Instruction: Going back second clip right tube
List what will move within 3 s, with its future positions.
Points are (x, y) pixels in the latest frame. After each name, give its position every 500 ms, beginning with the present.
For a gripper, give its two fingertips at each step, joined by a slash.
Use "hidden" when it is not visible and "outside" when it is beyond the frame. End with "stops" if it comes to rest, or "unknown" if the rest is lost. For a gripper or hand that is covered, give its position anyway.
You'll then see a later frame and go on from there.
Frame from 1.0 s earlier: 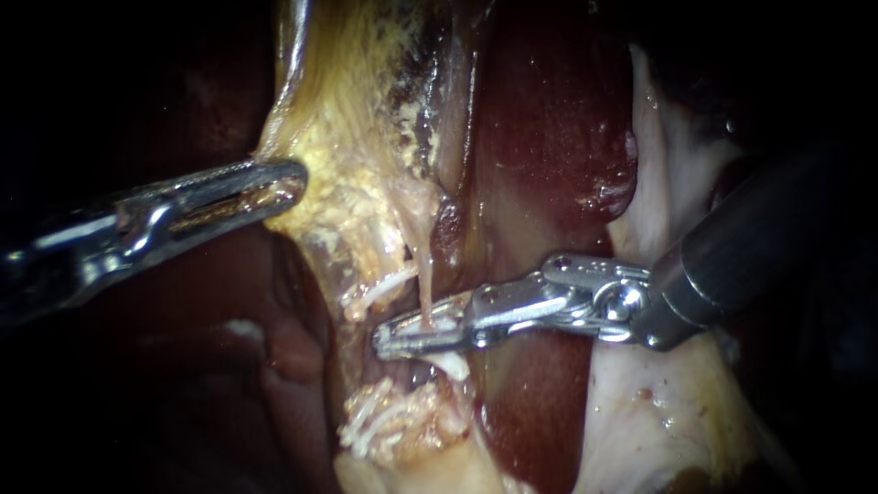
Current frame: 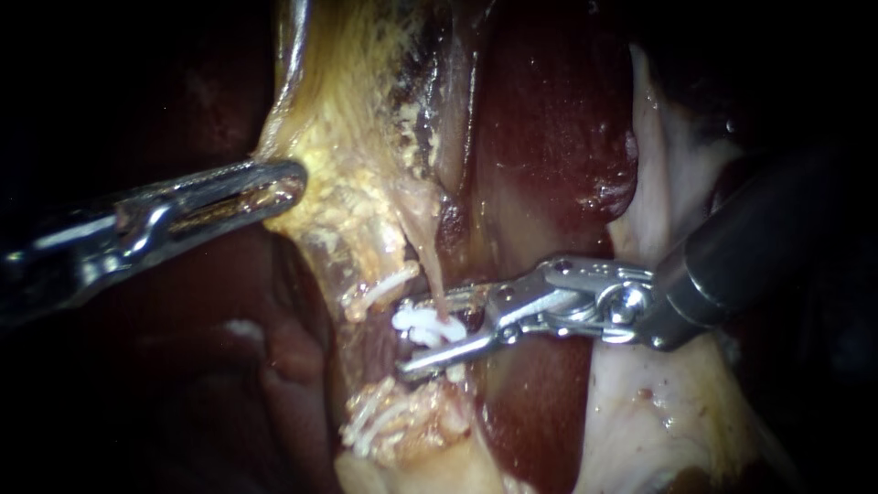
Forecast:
right gripper: (407, 302)/(399, 370) (434, 292)/(416, 358) (435, 288)/(418, 353) (414, 293)/(404, 356) (442, 288)/(438, 350) (533, 236)/(543, 317) (553, 223)/(566, 318)

